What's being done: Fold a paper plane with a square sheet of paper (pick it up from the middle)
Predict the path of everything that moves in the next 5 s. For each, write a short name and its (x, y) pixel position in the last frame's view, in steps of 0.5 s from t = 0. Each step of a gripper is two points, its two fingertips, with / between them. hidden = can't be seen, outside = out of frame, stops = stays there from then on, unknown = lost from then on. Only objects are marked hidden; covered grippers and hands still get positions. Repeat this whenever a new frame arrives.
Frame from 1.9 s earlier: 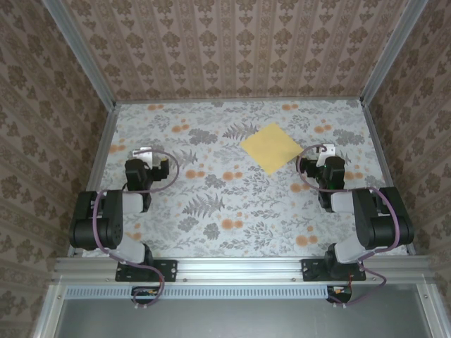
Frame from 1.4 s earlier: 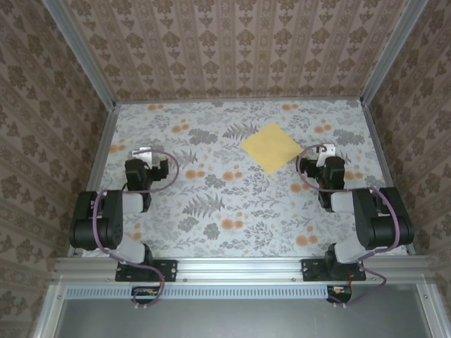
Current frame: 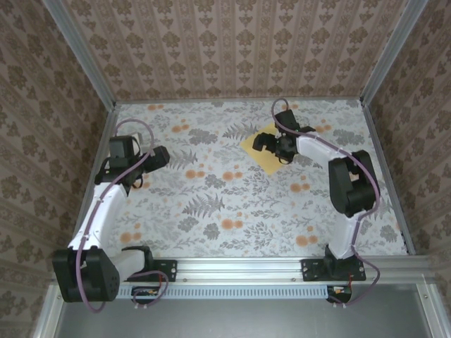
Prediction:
yellow sheet of paper: (271, 148) (269, 156) (263, 185) (264, 185) stops
robot's left gripper: (141, 163)/(163, 154) (144, 165)/(166, 157) (146, 168)/(168, 159) (148, 170)/(170, 161) (149, 172)/(171, 163) (150, 173)/(172, 164) (150, 173)/(172, 164) (152, 173)/(173, 164) (154, 173)/(175, 165) (158, 174)/(180, 166) (161, 174)/(182, 167)
robot's right gripper: (257, 148)/(277, 156) (253, 161)/(275, 167) (246, 200)/(270, 202) (248, 193)/(270, 182) (253, 191)/(273, 179) (254, 191)/(273, 181) (255, 190)/(272, 181) (257, 188)/(272, 185) (258, 184)/(282, 182) (261, 197)/(284, 191) (261, 197)/(281, 192)

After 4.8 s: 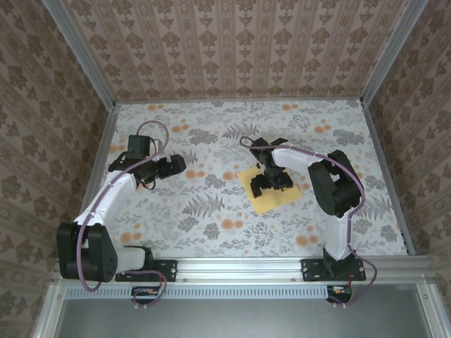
yellow sheet of paper: (268, 187) (262, 187) (238, 183) (236, 182) (235, 181) (235, 180) (236, 180) (238, 183) (239, 186) stops
robot's left gripper: (160, 174)/(181, 166) (170, 176)/(191, 168) (201, 179)/(216, 171) (218, 178)/(227, 170) (225, 178)/(231, 172) (224, 182)/(231, 173) (227, 179)/(230, 175) (229, 176)/(229, 176) (233, 179)/(233, 179) (230, 181)/(231, 181) (231, 183)/(231, 182)
robot's right gripper: (260, 197)/(282, 191) (262, 195)/(276, 193) (238, 192)/(243, 194) (234, 186)/(238, 190) (236, 185)/(239, 190) (237, 184)/(241, 189) (237, 184)/(241, 189) (238, 187)/(246, 196) (243, 186)/(256, 194) (242, 185)/(254, 191) (241, 189)/(254, 193)

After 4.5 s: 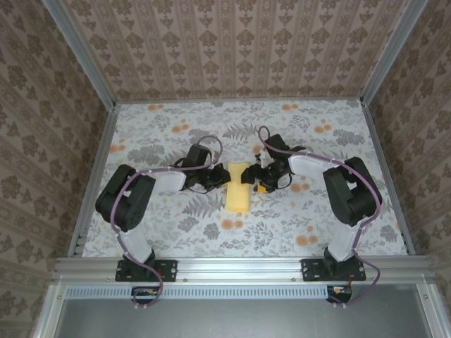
robot's left gripper: (230, 181)/(231, 181) (231, 183)/(231, 182) (224, 186)/(229, 183) (213, 179)/(219, 177) (207, 181)/(213, 179) (210, 182)/(217, 180) (222, 184)/(225, 183) (232, 185)/(234, 184) (232, 189)/(233, 188) stops
robot's right gripper: (242, 185)/(254, 191) (241, 189)/(254, 193) (243, 191)/(256, 193) (245, 191)/(256, 193) (245, 192)/(257, 194) (245, 193)/(257, 195) (245, 193)/(257, 195) (245, 193)/(258, 195) (245, 193)/(258, 195) (248, 187)/(262, 190) (243, 187)/(243, 187)

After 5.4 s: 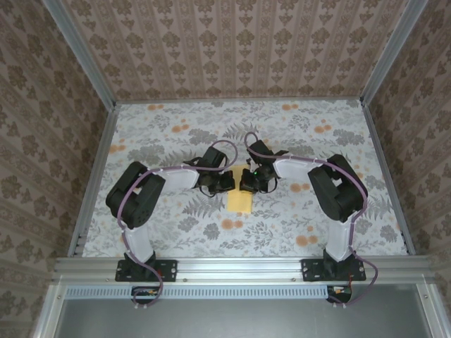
robot's right gripper: (242, 192)/(242, 192) (246, 193)/(246, 193) (253, 188)/(253, 188) (243, 184)/(243, 184) (253, 176)/(253, 176) (244, 174)/(244, 174) (255, 165)/(255, 165) (248, 188)/(248, 188) (245, 200)/(245, 200) (250, 209)/(250, 209) (248, 203)/(248, 203)

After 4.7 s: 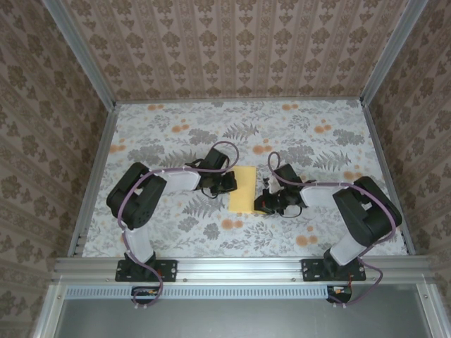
yellow sheet of paper: (242, 189) (242, 189) (241, 189) (241, 189) (239, 188) (234, 186) (237, 184) (242, 185) (248, 189) (253, 193) (252, 193)
robot's left gripper: (233, 190)/(234, 190) (233, 190)/(234, 190) (233, 189)/(233, 189) (216, 179)/(225, 177) (191, 189)/(203, 183) (189, 191)/(203, 184) (196, 190)/(210, 185) (207, 192)/(222, 189) (235, 198)/(242, 196) (247, 200)/(251, 200) (231, 196)/(234, 195)
robot's right gripper: (253, 211)/(253, 211) (248, 209)/(248, 209) (256, 216)/(256, 216) (253, 199)/(257, 201) (249, 208)/(253, 210) (228, 203)/(233, 205) (230, 173)/(236, 174) (250, 173)/(256, 175) (265, 186)/(271, 190) (267, 190)/(273, 192) (266, 184)/(272, 187)

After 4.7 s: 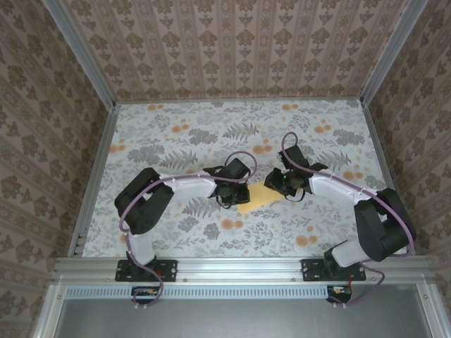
yellow sheet of paper: (256, 194) (250, 191) (245, 188) (241, 187) stops
robot's left gripper: (242, 201)/(245, 200) (223, 193)/(226, 193) (238, 195)/(239, 195) (234, 197)/(235, 197) (232, 198)/(233, 198) (232, 199)/(232, 199) (231, 199)/(232, 198) (231, 198)/(232, 198) (237, 194)/(237, 194) (236, 196)/(237, 195) (233, 197)/(233, 197)
robot's right gripper: (267, 186)/(272, 188) (264, 186)/(270, 189) (248, 193)/(248, 193) (240, 197)/(240, 197) (239, 197)/(239, 197) (243, 193)/(243, 193) (261, 185)/(261, 185) (263, 180)/(263, 180) (246, 194)/(246, 194) stops

